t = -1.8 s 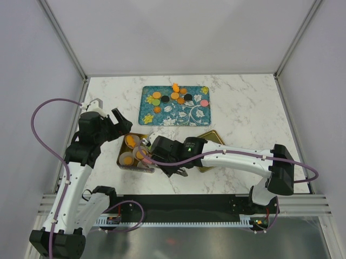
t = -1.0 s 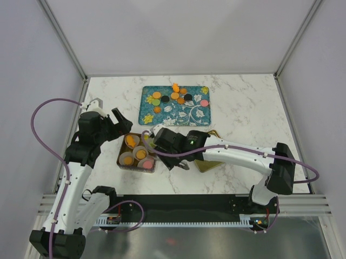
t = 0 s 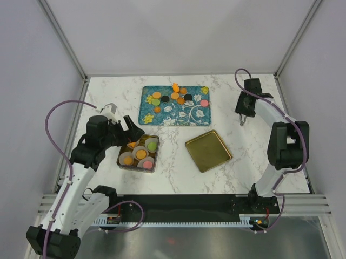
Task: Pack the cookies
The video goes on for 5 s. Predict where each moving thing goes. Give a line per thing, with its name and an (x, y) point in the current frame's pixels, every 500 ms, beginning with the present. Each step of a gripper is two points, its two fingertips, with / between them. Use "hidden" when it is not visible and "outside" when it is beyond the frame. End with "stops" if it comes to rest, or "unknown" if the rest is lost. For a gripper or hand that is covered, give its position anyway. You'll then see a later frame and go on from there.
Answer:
metal tongs: (244, 107) (246, 113) (248, 116) stops
Santa tin lid with gold inside: (209, 151) (209, 151) (209, 151) (209, 151) (209, 151) (209, 151) (208, 149) (206, 143) (202, 139) (191, 133) (181, 129)
robot's left gripper: (128, 135)/(143, 131) (131, 136)/(146, 133) (131, 135)/(146, 132) (130, 135)/(146, 132) (134, 138)/(150, 136) (150, 146)/(165, 146) (157, 148)/(173, 148) (157, 145)/(173, 146) (154, 137)/(170, 136) (161, 135)/(175, 134) (165, 133)/(174, 132)
robot's right gripper: (239, 112)/(247, 115) (242, 118)/(252, 121) (240, 119)/(254, 124) (240, 115)/(255, 120) (224, 134)/(232, 135) (221, 140)/(229, 140) (222, 140)/(223, 141) (223, 139)/(223, 139) (223, 135)/(223, 135) (210, 129)/(210, 129) (199, 126)/(199, 126)

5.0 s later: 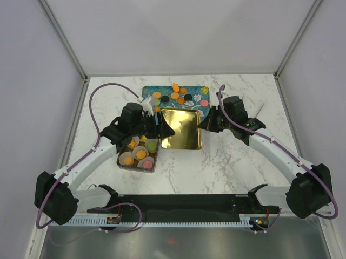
Santa tin lid with gold inside: (181, 128) (179, 131) (176, 134) (173, 137) (174, 138) (174, 139) (174, 139) (175, 136) (175, 142) hidden (163, 131)
robot's left gripper: (165, 133)/(175, 132) (170, 133)/(172, 133) (167, 137)/(168, 136) (164, 140)/(165, 139) (165, 141)/(166, 141) (165, 142)/(166, 141) (164, 143)/(165, 142) (161, 141)/(167, 137) (152, 128)/(164, 120) (129, 120)/(140, 111) (113, 138)/(113, 137)
robot's right gripper: (199, 126)/(199, 126) (195, 128)/(199, 129) (187, 140)/(200, 135) (172, 167)/(185, 153) (170, 161)/(179, 147) (171, 154)/(177, 143) (172, 151)/(174, 147) (172, 148)/(173, 147) (173, 153)/(173, 151) (167, 157)/(168, 155) (162, 133)/(163, 131)

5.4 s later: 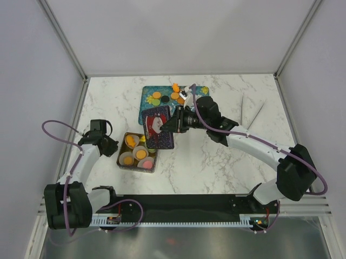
pink round cookie: (148, 165) (159, 165) (167, 165) (168, 165) (168, 165) (168, 165) (168, 165) hidden hidden hidden hidden
square cookie tin: (138, 153) (149, 153) (157, 154) (157, 154) (157, 154) (157, 154) (157, 154) (159, 154) (161, 154) stops
Santa tin lid with gold inside: (158, 127) (157, 129) (161, 132) (157, 135) (153, 142) (155, 147) (155, 148) (157, 150) (160, 152) stops
robot's left gripper: (116, 149)/(116, 149) (127, 153)/(127, 153) (136, 153)/(136, 153) (120, 142)/(127, 132) (126, 145)/(139, 133) (131, 149)/(144, 140) (132, 151)/(145, 142) (133, 154)/(146, 145) (134, 154)/(148, 145) (136, 155)/(150, 148) (139, 153)/(153, 146)
robot's right gripper: (161, 128)/(162, 128) (160, 126)/(161, 126) (165, 131)/(166, 131) (164, 133)/(164, 133) (159, 140)/(160, 141) (161, 143)/(162, 144) (161, 145)/(162, 146) (164, 147)/(165, 148) (171, 149)/(172, 151) (180, 148)/(180, 151) (182, 145)/(184, 148)

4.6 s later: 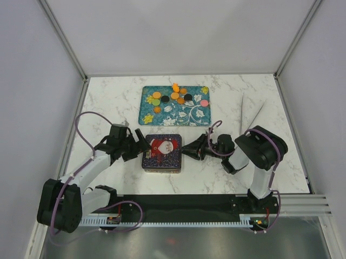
robot's left gripper: (137, 155)/(151, 148) (139, 152)/(153, 145) (140, 151)/(155, 145) (143, 150)/(158, 144) (145, 150)/(159, 145) stops
robot's right gripper: (181, 148)/(182, 152) (182, 144)/(185, 147) (182, 141)/(189, 144) (177, 147)/(186, 148) (177, 147)/(185, 148) (177, 147)/(185, 148) (176, 147)/(183, 148) (177, 147)/(183, 148) (175, 148)/(183, 149) (177, 150)/(187, 151) (178, 163)/(188, 164)

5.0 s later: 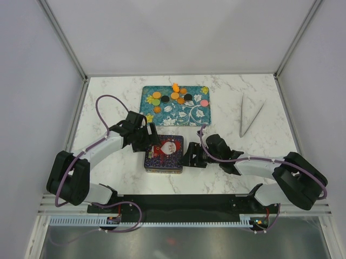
square cookie tin: (164, 155) (164, 155) (163, 154) (163, 154) (162, 155) (163, 155) (163, 155) (164, 157) (168, 159) (170, 161) (170, 161)
Santa tin lid with gold inside: (164, 153) (164, 153) (163, 152) (162, 152) (161, 153) (163, 153) (163, 153) (164, 154) (168, 157) (170, 159) (170, 159)
robot's left gripper: (146, 150)/(161, 145) (146, 150)/(161, 145) (146, 149)/(161, 144) (146, 150)/(163, 146) (145, 150)/(161, 146) (146, 150)/(162, 146) (146, 150)/(162, 147) (146, 149)/(163, 146) (150, 153)/(167, 149) (152, 156)/(169, 152) (153, 156)/(169, 152)
robot's right gripper: (178, 164)/(187, 165) (176, 166)/(182, 167) (176, 166)/(181, 167) (176, 166)/(180, 166) (175, 166)/(179, 167) (174, 165)/(181, 166) (172, 166)/(179, 166) (172, 165)/(179, 166) (177, 162)/(188, 162) (187, 156)/(188, 156) (176, 165)/(176, 165)

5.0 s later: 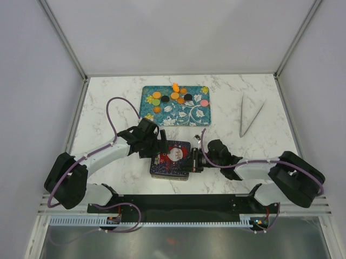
square cookie tin: (170, 161) (170, 161) (170, 161) (170, 161) (170, 161) (170, 161) (170, 159) (172, 154) stops
Santa tin lid with gold inside: (170, 159) (170, 159) (170, 159) (170, 159) (170, 159) (170, 158) (170, 157) (172, 152) stops
robot's right gripper: (178, 169)/(178, 169) (179, 171)/(179, 171) (169, 163)/(169, 163) (170, 174)/(170, 174) (170, 172)/(170, 172) (180, 149)/(188, 148) (183, 154)/(194, 154) (176, 136)/(186, 136) (175, 136)/(186, 136) (179, 140)/(190, 140) (178, 140)/(188, 140)

